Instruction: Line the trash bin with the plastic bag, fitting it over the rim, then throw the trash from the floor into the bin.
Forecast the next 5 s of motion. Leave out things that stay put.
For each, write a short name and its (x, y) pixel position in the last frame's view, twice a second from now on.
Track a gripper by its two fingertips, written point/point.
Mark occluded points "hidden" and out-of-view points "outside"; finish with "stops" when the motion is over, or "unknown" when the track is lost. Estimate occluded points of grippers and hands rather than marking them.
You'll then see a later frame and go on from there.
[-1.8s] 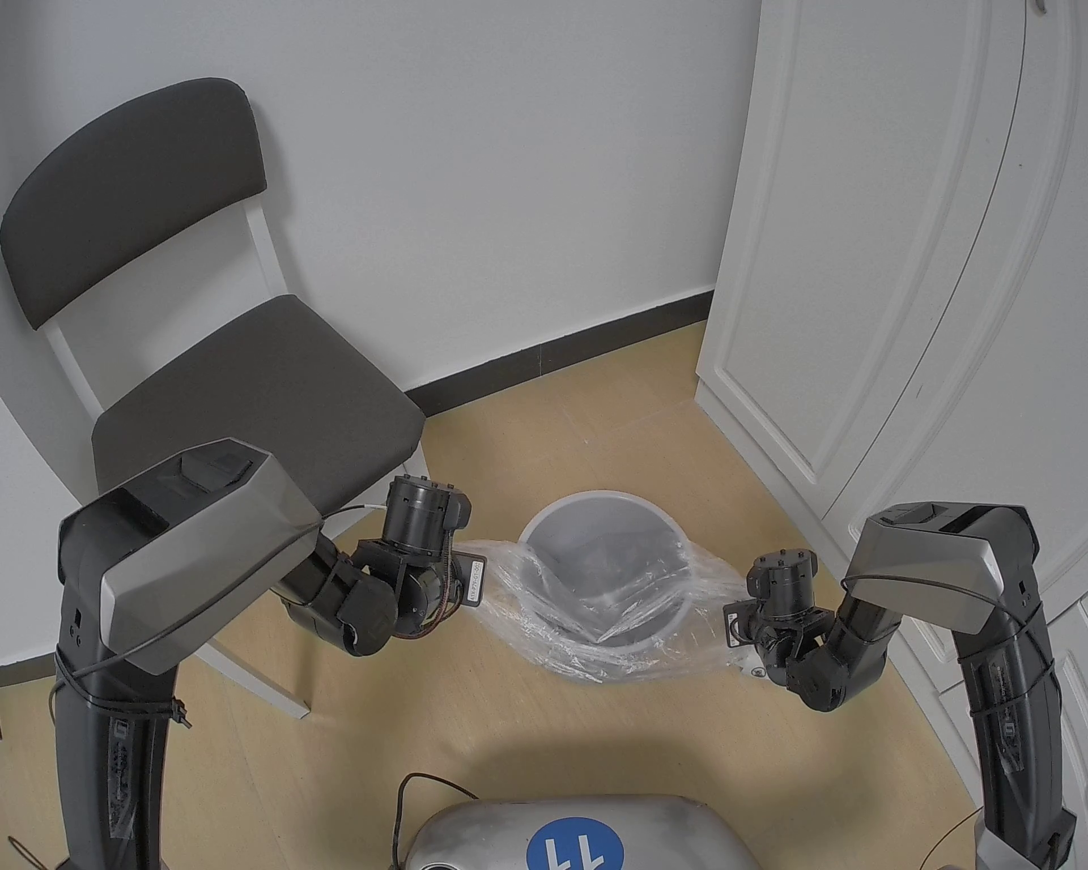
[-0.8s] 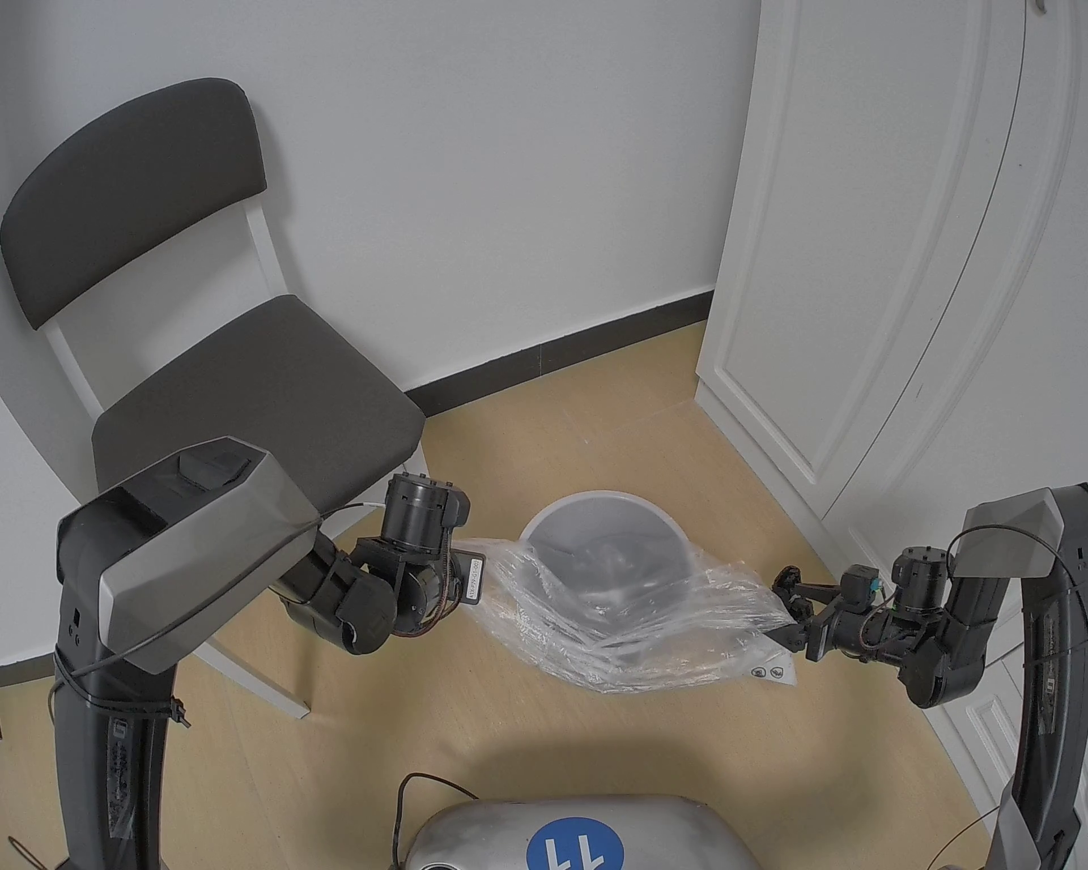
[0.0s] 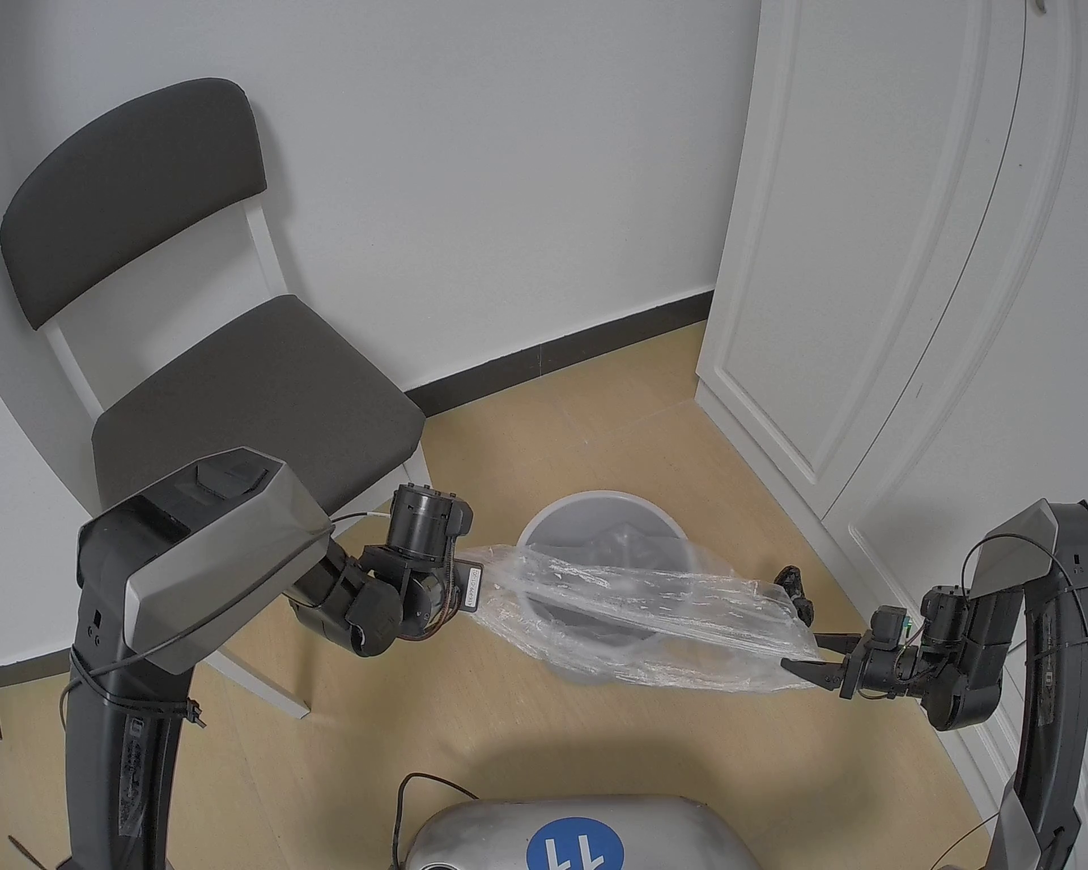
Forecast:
robot's left gripper: (440, 564)/(444, 565) (435, 562)/(439, 562) (433, 560)/(438, 561) (430, 558)/(434, 559) (438, 559)/(442, 560) (444, 572)/(449, 573) (445, 573)/(450, 574) (412, 563)/(481, 577) (398, 563)/(477, 582) stops
robot's right gripper: (785, 665)/(809, 641) (797, 663)/(820, 640) (801, 649)/(825, 625) (820, 628)/(845, 605) (754, 579)/(808, 559) (718, 544)/(795, 522) (685, 576)/(765, 545) (665, 604)/(743, 568) (656, 619)/(731, 570) (627, 619)/(683, 553) (597, 606)/(647, 537)

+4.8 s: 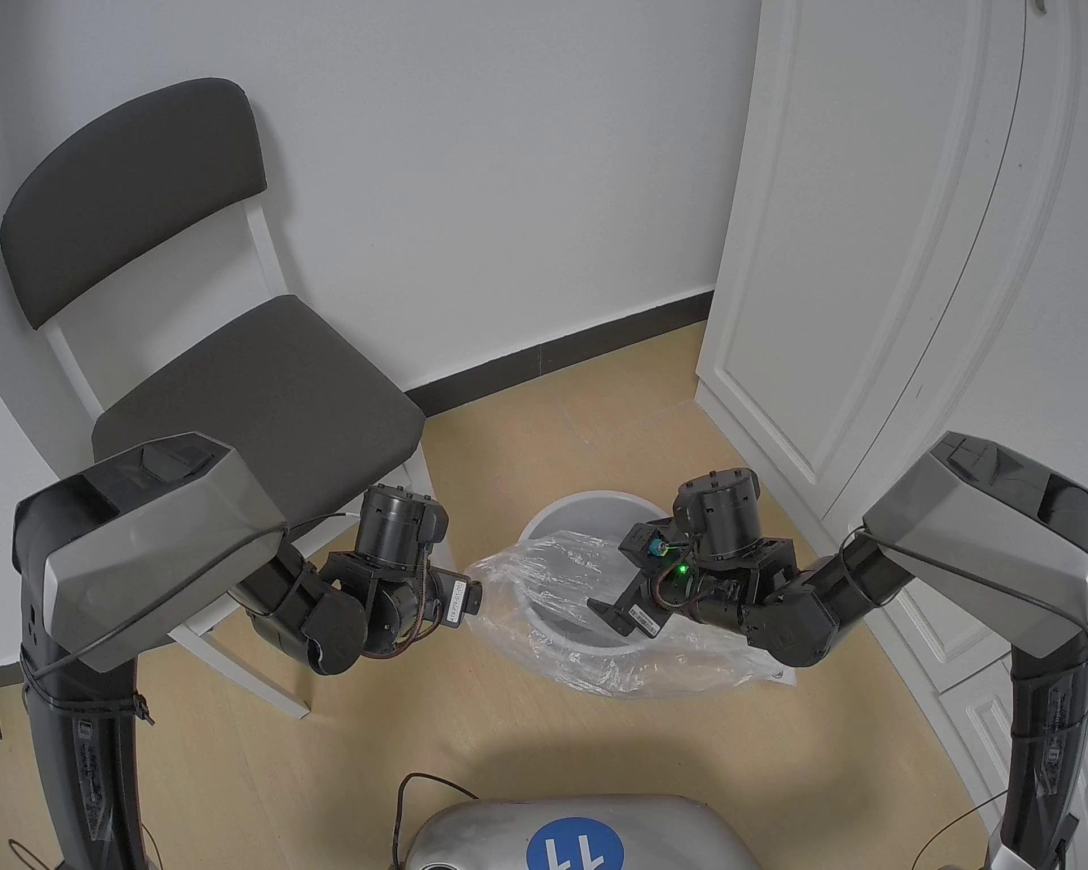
clear plastic bag: (622, 615) (622, 615) (621, 603) (614, 574) (609, 562) (604, 562) (597, 557) (592, 573) (595, 588) (609, 578) (606, 573)
robot's left gripper: (392, 562)/(472, 584) (393, 562)/(473, 584) (392, 559)/(472, 580) (396, 530)/(477, 546) (399, 513)/(480, 526) (402, 513)/(483, 527) (403, 517)/(484, 531) (404, 517)/(486, 532) (414, 527)/(497, 544) (453, 551)/(536, 574) (479, 500)/(557, 527)
robot's right gripper: (594, 600)/(646, 530) (601, 616)/(650, 549) (628, 556)/(631, 553) (632, 453)/(635, 450) (633, 435)/(637, 434) (620, 433)/(630, 428) (584, 425)/(656, 394) (591, 493)/(659, 451) (611, 538)/(679, 493) (628, 512)/(700, 477) (621, 511)/(697, 476)

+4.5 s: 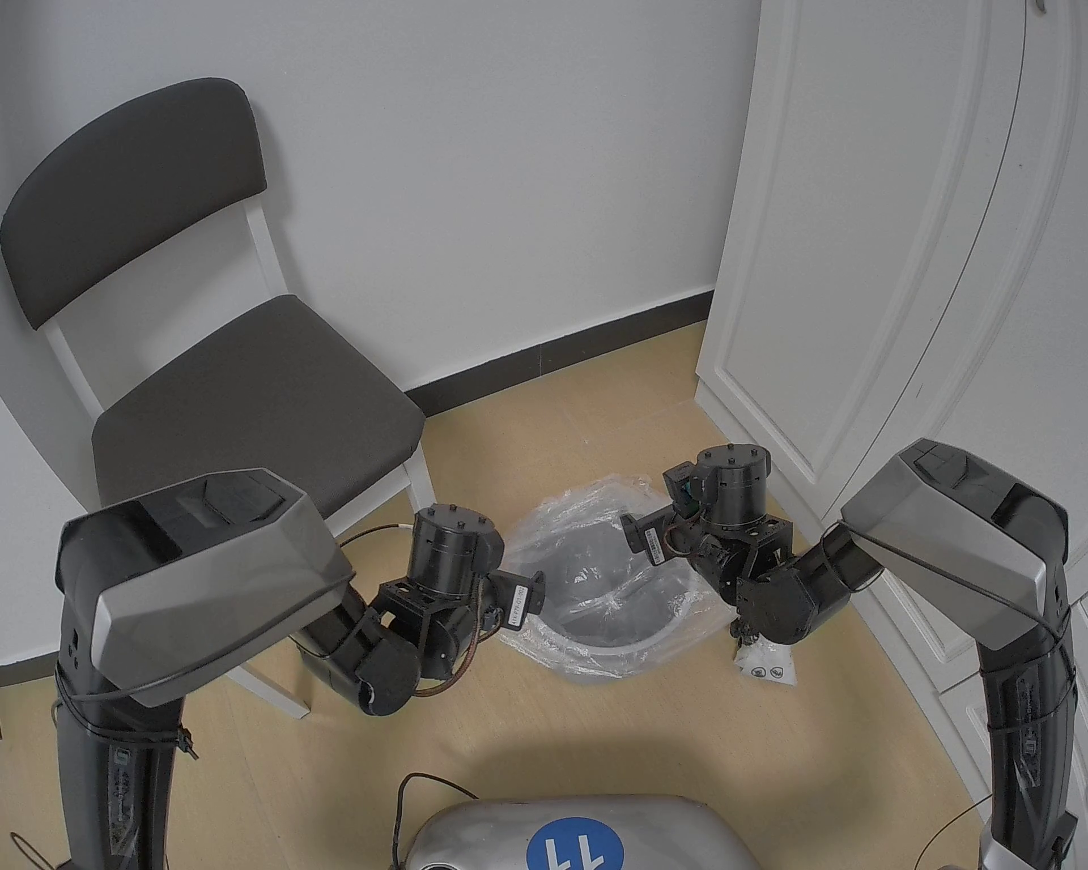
robot's left gripper: (453, 551)/(536, 574) (479, 500)/(557, 527) (473, 465)/(548, 483) (451, 450)/(525, 463) (453, 449)/(527, 459) (453, 455)/(526, 463) (463, 452)/(537, 459) (465, 442)/(540, 447) (462, 441)/(538, 446) (458, 442)/(533, 447) (455, 464)/(528, 469)
robot's right gripper: (628, 512)/(700, 477) (621, 511)/(697, 476) (642, 557)/(718, 517) (686, 549)/(756, 518) (694, 516)/(763, 498) (707, 497)/(772, 487) (676, 492)/(748, 477) (653, 547)/(723, 514) (673, 523)/(740, 497) (683, 478)/(750, 461) (683, 494)/(750, 477)

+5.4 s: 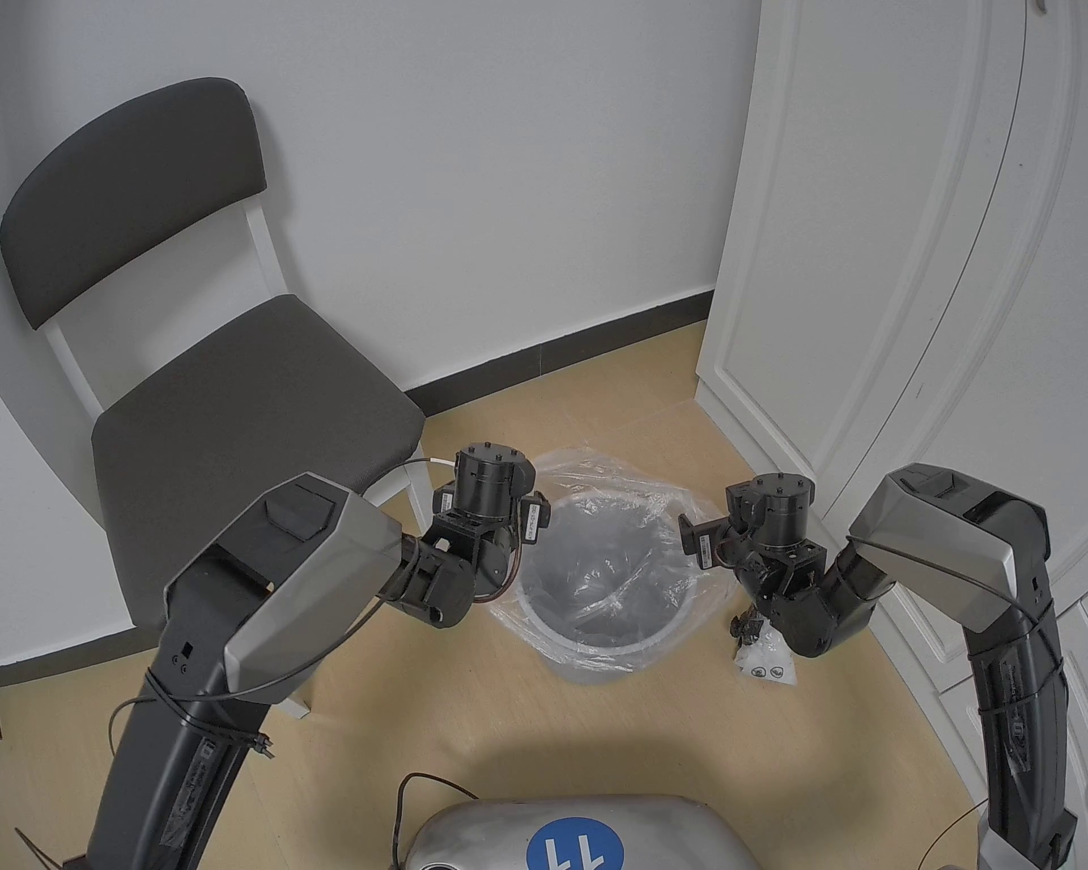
clear plastic bag: (607, 566) (607, 566) (607, 566) (607, 567) (609, 570) (611, 572) (612, 575) (614, 578) (614, 580) (614, 585) (613, 591)
robot's left gripper: (456, 486)/(532, 495) (434, 510)/(515, 525) (417, 528)/(495, 535) (431, 517)/(505, 513) (435, 505)/(507, 499) (428, 516)/(497, 509) (432, 524)/(501, 517) (432, 520)/(507, 514) (410, 569)/(486, 572) (421, 588)/(493, 592) (423, 585)/(494, 593)
robot's right gripper: (686, 517)/(756, 498) (700, 507)/(771, 500) (706, 502)/(772, 503) (699, 494)/(760, 503) (702, 488)/(762, 499) (705, 494)/(763, 505) (705, 501)/(764, 512) (717, 496)/(778, 505) (724, 534)/(787, 536) (722, 549)/(783, 550) (723, 571)/(783, 572)

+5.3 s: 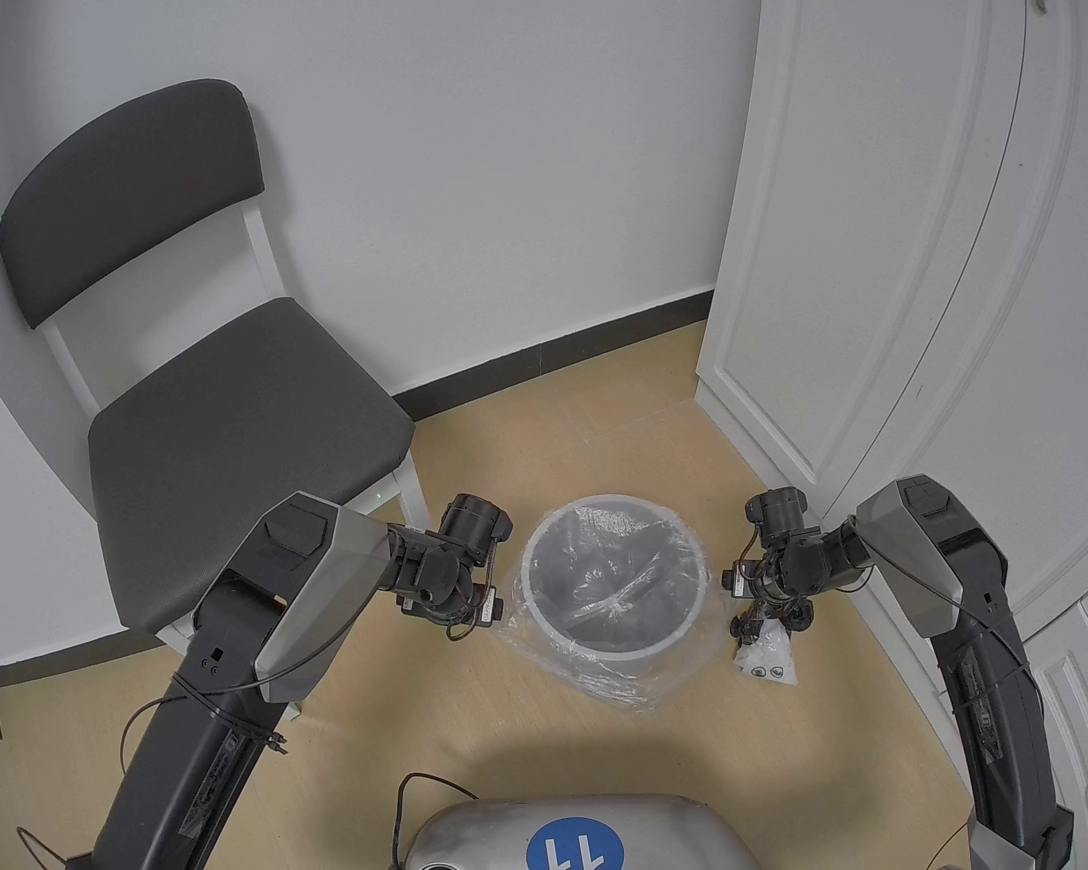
crumpled black trash: (775, 607) (775, 607) (775, 607) (775, 607) (775, 607) (774, 609) (759, 602) (747, 595) stops
robot's left gripper: (415, 601)/(484, 612) (412, 597)/(481, 605) (405, 590)/(479, 596) (402, 603)/(477, 608) (405, 594)/(480, 596) (409, 600)/(483, 601) (410, 607)/(483, 609) (416, 602)/(490, 603) (446, 608)/(518, 617) (441, 588)/(511, 600) (443, 606)/(511, 619)
robot's right gripper: (728, 582)/(788, 582) (732, 582)/(792, 583) (733, 588)/(796, 583) (714, 589)/(775, 584) (707, 578)/(766, 577) (711, 593)/(768, 592) (702, 575)/(758, 580) (710, 563)/(770, 567) (728, 528)/(788, 534) (741, 510)/(801, 518) (744, 514)/(803, 520)

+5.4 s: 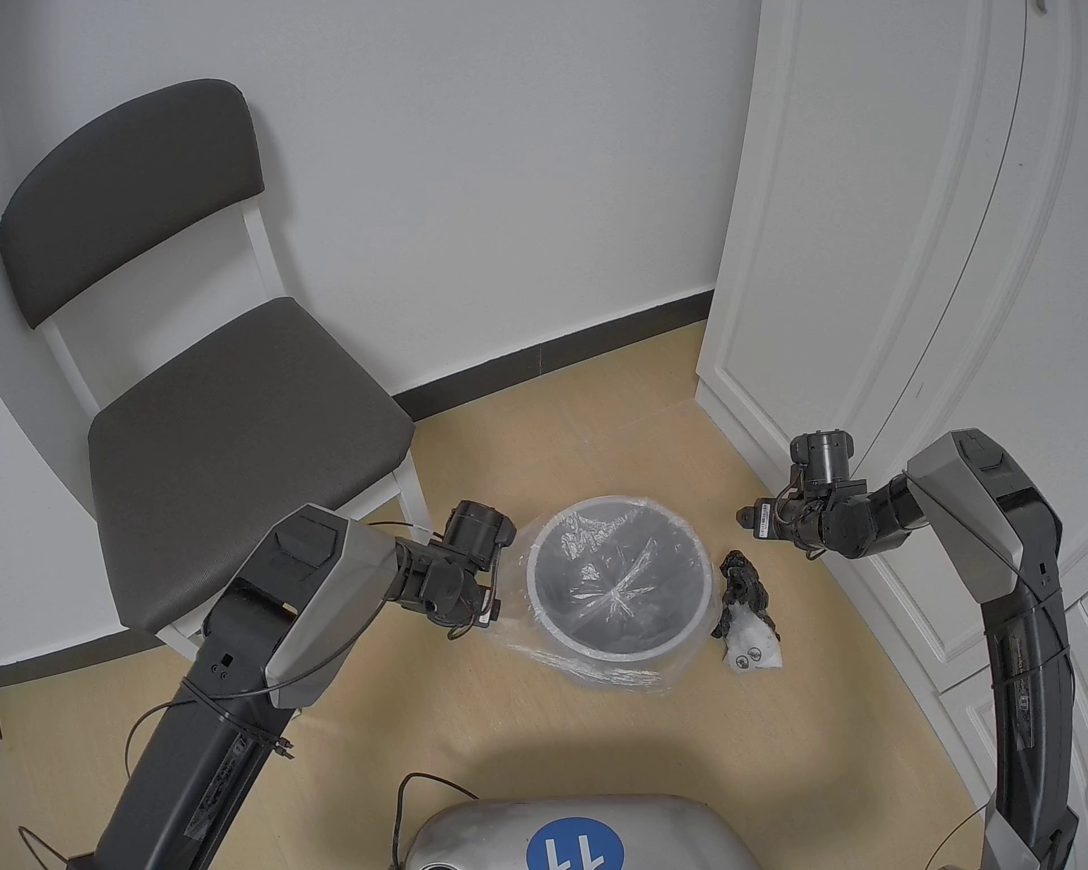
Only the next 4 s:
robot's left gripper: (413, 591)/(479, 607) (416, 586)/(488, 597) (403, 581)/(485, 595) (383, 557)/(487, 578) (261, 537)/(375, 561) (145, 549)/(233, 580) (129, 498)/(210, 506) (161, 535)/(254, 545) (161, 540)/(254, 551)
robot's right gripper: (742, 516)/(802, 518) (746, 510)/(806, 513) (751, 477)/(813, 481) (791, 465)/(858, 466) (841, 489)/(912, 489) (894, 563)/(962, 542) (867, 539)/(938, 548) (821, 599)/(884, 613) (787, 591)/(842, 615)

